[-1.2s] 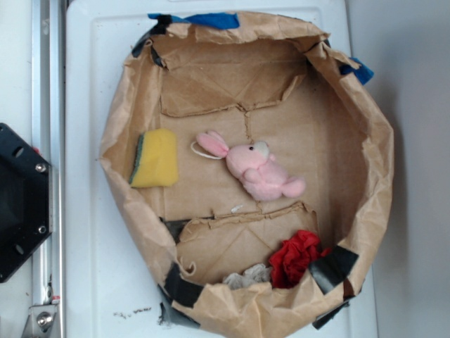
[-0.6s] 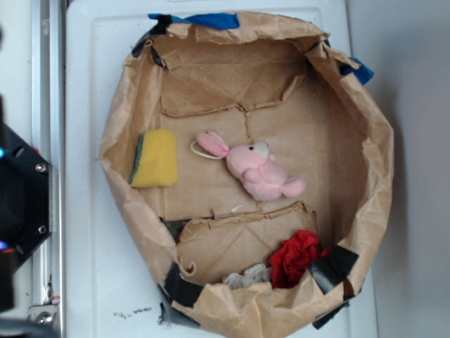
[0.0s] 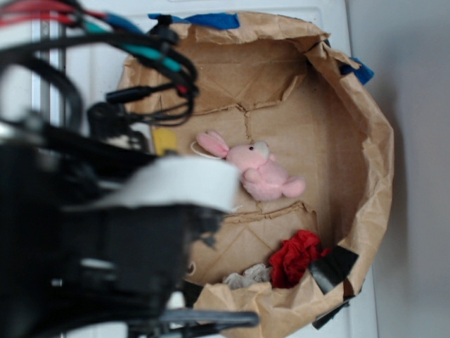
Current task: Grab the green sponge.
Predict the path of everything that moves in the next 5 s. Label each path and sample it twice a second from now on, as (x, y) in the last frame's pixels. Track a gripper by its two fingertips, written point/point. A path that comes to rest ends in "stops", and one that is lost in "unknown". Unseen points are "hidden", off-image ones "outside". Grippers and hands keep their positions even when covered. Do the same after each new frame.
robot's right gripper: (148, 160)/(168, 257) (167, 142)/(177, 220) (158, 126)/(161, 200) (159, 126)/(161, 200) (196, 126)/(206, 199) (180, 125)/(190, 195) (173, 128)/(180, 196) (167, 127)/(174, 192) (157, 123)/(163, 184) (158, 133)/(163, 174) (157, 138)/(161, 169)

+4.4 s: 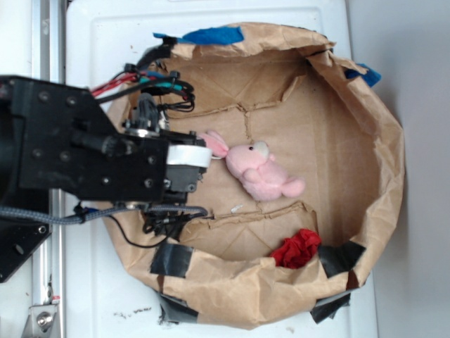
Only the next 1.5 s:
robot's right gripper: (157, 131)/(163, 176) (158, 137)/(162, 170) (159, 145)/(163, 168) (196, 159)/(200, 181)

